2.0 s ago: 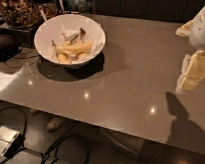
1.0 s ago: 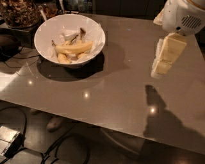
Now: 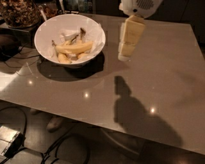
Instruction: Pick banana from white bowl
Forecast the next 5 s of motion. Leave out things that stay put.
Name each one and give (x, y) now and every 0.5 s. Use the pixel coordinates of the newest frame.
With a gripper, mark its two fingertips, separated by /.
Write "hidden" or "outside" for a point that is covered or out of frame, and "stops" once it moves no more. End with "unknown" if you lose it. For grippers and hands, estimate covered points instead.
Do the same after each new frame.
robot gripper: (123, 59)/(120, 7) (103, 48)/(101, 1) (94, 44)/(93, 0) (89, 43)/(88, 1) (80, 44)/(80, 6) (71, 45)/(72, 10) (67, 47)/(68, 14) (67, 49)/(69, 16) (68, 50)/(71, 19) (68, 54)/(71, 23) (68, 57)/(71, 27)

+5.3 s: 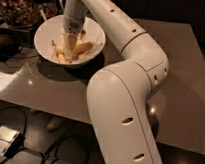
yellow banana: (74, 49) (73, 50) (72, 50) (70, 47) (68, 43) (68, 41) (71, 38) (75, 37) (73, 36) (76, 36) (82, 36)
robot gripper: (68, 59)/(71, 30) (69, 61)/(71, 38) (68, 57)/(70, 46) (66, 53)/(69, 42) (65, 49)/(68, 39) (64, 47)/(68, 37) (67, 44)/(72, 34) (70, 44)/(75, 33) (68, 43)/(73, 32) (70, 43)/(76, 32) (76, 44)/(83, 32)

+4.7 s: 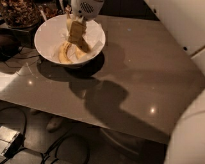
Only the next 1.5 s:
yellow banana: (77, 36) (85, 36) (90, 39) (93, 41)
robot gripper: (71, 43)/(77, 32) (78, 44)/(85, 33) (82, 47)/(89, 35) (84, 49)/(92, 37)

